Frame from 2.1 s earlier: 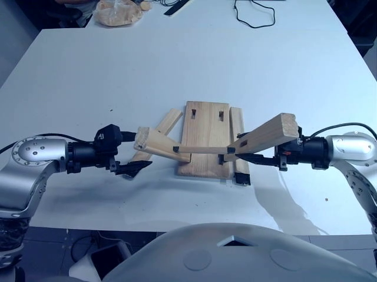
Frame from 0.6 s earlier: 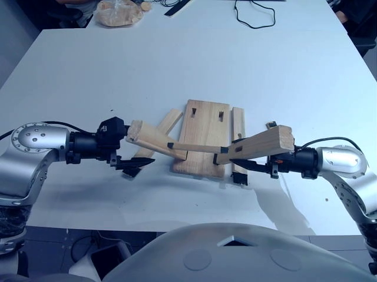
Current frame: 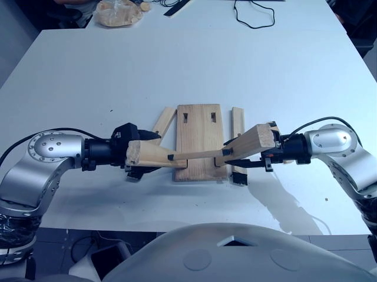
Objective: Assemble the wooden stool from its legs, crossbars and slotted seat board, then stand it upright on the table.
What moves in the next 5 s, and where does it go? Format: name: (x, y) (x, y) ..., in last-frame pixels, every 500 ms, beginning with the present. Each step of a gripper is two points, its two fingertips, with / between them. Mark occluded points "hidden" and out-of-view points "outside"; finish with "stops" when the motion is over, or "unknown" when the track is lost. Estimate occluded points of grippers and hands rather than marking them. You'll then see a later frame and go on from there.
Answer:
wooden stool leg: (160, 157) (161, 160) (162, 153) (161, 151) (160, 151) (159, 156) (156, 156) (154, 156) (155, 157) (159, 155) (170, 146)
short wooden crossbar: (199, 155) (201, 157) (201, 154) (200, 153) (200, 152) (199, 155) (197, 155) (195, 154) (196, 154) (199, 154) (207, 147)
left gripper: (161, 137)/(164, 165) (167, 151)/(172, 180) (171, 140)/(178, 166) (169, 139)/(175, 165) (162, 131)/(168, 156) (158, 91)/(164, 117) (191, 105)/(190, 134) (208, 119)/(203, 149) (190, 82)/(193, 116) (151, 139)/(154, 171) (173, 141)/(180, 166)

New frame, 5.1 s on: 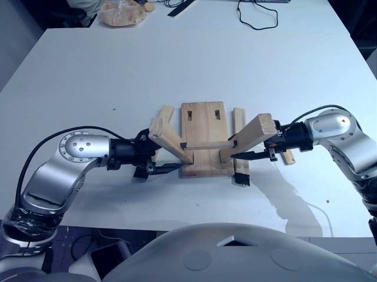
slotted wooden seat board: (205, 139) (206, 134) (196, 140) (195, 140) (195, 140) (194, 142) (192, 148) (190, 155) (189, 155) (200, 154) (207, 153)
wooden stool leg: (173, 144) (172, 137) (158, 147) (158, 147) (157, 147) (164, 149) (196, 158) (229, 167) (230, 166) (232, 121) (234, 92)
wooden stool leg: (247, 139) (245, 134) (233, 143) (233, 142) (232, 142) (232, 138) (233, 123) (234, 107) (230, 105) (195, 99) (173, 96)
short wooden crossbar: (209, 145) (208, 139) (195, 148) (195, 148) (195, 148) (197, 147) (212, 143) (227, 138) (225, 137) (212, 115) (204, 101)
wooden leg with black tip: (155, 141) (155, 141) (154, 140) (149, 140) (143, 139) (139, 138) stops
wooden leg with black tip: (240, 145) (240, 145) (240, 145) (253, 142) (266, 138) (276, 136) stops
short crossbar with black tip: (281, 143) (281, 143) (281, 143) (284, 142) (286, 140) (288, 139) stops
left gripper: (176, 142)/(183, 165) (176, 133)/(184, 156) (158, 130)/(166, 160) (153, 121)/(165, 151) (148, 113)/(164, 142) (146, 104)/(166, 132) (158, 95)/(179, 122) (169, 85)/(191, 112) (172, 92)/(186, 120) (173, 112)/(183, 141) (156, 115)/(174, 140)
right gripper: (228, 139)/(230, 156) (227, 135)/(229, 151) (220, 145)/(222, 162) (235, 146)/(236, 165) (249, 147)/(250, 167) (259, 147)/(258, 167) (247, 139)/(246, 159) (236, 132)/(234, 150) (217, 173)/(218, 194) (215, 155)/(211, 173) (253, 115)/(242, 130)

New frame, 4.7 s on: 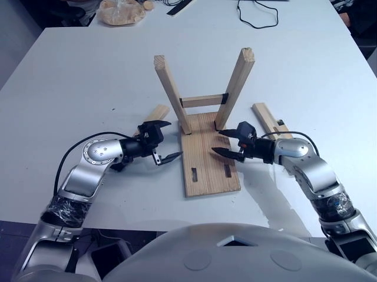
short crossbar with black tip: (290, 140) (290, 140) (289, 139) (291, 137) (293, 128) (277, 96) (239, 85) (217, 106) (208, 108) (187, 120) (106, 105)
left gripper: (172, 123)/(183, 152) (145, 110)/(168, 132) (140, 118)/(167, 137) (145, 115)/(171, 135) (145, 107)/(173, 127) (158, 82)/(187, 105) (203, 75)/(221, 108) (214, 78)/(228, 106) (212, 93)/(219, 107) (193, 110)/(199, 121) (110, 97)/(118, 106)
right gripper: (218, 132)/(211, 148) (276, 103)/(263, 118) (302, 127)/(288, 137) (301, 134)/(290, 142) (300, 131)/(292, 135) (286, 102)/(282, 109) (253, 94)/(253, 108) (232, 109)/(233, 122) (228, 109)/(228, 123) (224, 115)/(223, 130) (240, 117)/(236, 131)

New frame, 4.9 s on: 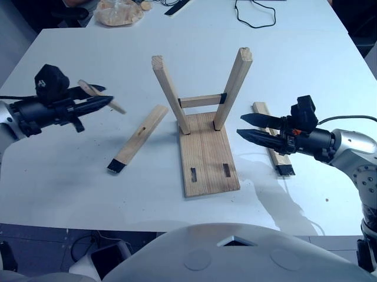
wooden leg with black tip: (139, 137) (145, 142) (156, 145) (155, 145) (155, 145) (157, 150) (159, 165) (159, 167) (159, 161) stops
short crossbar with black tip: (102, 97) (120, 139) (127, 113) (141, 127) (143, 131) (146, 135) (152, 150) (149, 152) (149, 146) stops
left gripper: (106, 89)/(114, 97) (125, 131)/(131, 140) (133, 105)/(138, 115) (147, 119)/(149, 131) (150, 125)/(151, 136) (154, 129)/(155, 140) (161, 143)/(161, 155) (156, 149)/(160, 163) (141, 110)/(149, 128) (131, 66)/(140, 83) (148, 73)/(158, 89)

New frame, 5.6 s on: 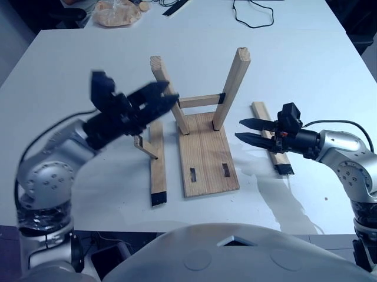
wooden leg with black tip: (157, 162) (158, 162) (158, 162) (134, 136) (134, 137) (133, 136) (126, 128) (127, 63) (187, 48) (239, 73) (235, 82)
short crossbar with black tip: (147, 147) (147, 146) (147, 146) (127, 119) (127, 119) (127, 119) (111, 111) (90, 42) (113, 27) (145, 55) (153, 64)
left gripper: (170, 82)/(180, 95) (165, 38)/(178, 56) (176, 183)/(183, 202) (126, 147)/(133, 163) (118, 134)/(127, 147) (125, 132)/(131, 146) (118, 126)/(126, 138) (118, 69)/(129, 88) (163, 63)/(174, 89) (202, 92)/(213, 118) (200, 98)/(210, 121)
right gripper: (239, 122)/(234, 134) (239, 121)/(235, 133) (240, 126)/(235, 138) (240, 129)/(234, 141) (241, 128)/(236, 140) (238, 128)/(233, 139) (238, 126)/(233, 139) (234, 105)/(231, 123) (229, 91)/(226, 112) (223, 94)/(223, 119) (216, 96)/(221, 126)

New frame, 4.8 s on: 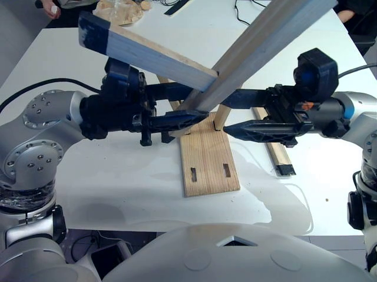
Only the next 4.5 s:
wooden leg with black tip: (234, 73) (237, 96) (236, 101) (259, 82) (255, 137) (260, 143) (258, 145) (252, 150) (250, 156) (250, 157)
short crossbar with black tip: (149, 55) (159, 78) (162, 79) (195, 62) (212, 140) (216, 149) (215, 153) (211, 157) (207, 160) (207, 161)
left gripper: (199, 90)/(210, 114) (200, 110)/(210, 133) (199, 113)/(208, 136) (174, 122)/(181, 145) (166, 127)/(174, 149) (166, 125)/(175, 146) (167, 122)/(177, 143) (169, 120)/(178, 141) (167, 120)/(177, 140) (161, 127)/(173, 146)
right gripper: (217, 99)/(223, 129) (214, 92)/(219, 120) (215, 101)/(214, 119) (240, 82)/(239, 99) (246, 133)/(246, 150) (248, 139)/(251, 158) (245, 142)/(249, 160) (238, 149)/(238, 166) (248, 149)/(249, 174) (277, 134)/(273, 155)

